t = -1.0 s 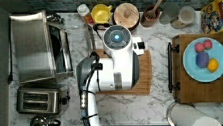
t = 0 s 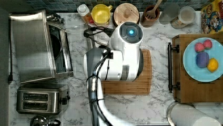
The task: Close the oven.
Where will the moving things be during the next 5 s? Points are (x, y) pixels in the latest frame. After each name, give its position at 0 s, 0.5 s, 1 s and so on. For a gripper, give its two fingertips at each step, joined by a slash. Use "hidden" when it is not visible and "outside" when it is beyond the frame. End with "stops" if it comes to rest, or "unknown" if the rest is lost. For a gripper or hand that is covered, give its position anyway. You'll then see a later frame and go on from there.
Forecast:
glass toaster oven door: (81, 50) (81, 50) (81, 50) (81, 50) (81, 50) (81, 50) (81, 50) (81, 50) (80, 49) (73, 50) (65, 50)
gripper: (112, 55)/(109, 54) (111, 49)/(109, 49) (107, 45)/(105, 45) (107, 44)/(105, 43) (105, 49)/(103, 49) (100, 48)/(98, 48) (97, 48)/(94, 48) (96, 49)/(94, 49) (95, 49)/(93, 49) (89, 47)/(86, 48) (74, 46)/(72, 47)

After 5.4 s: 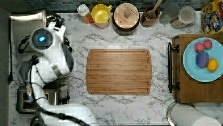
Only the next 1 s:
gripper: (59, 46)/(56, 47) (53, 50)/(50, 51) (51, 49)/(48, 50)

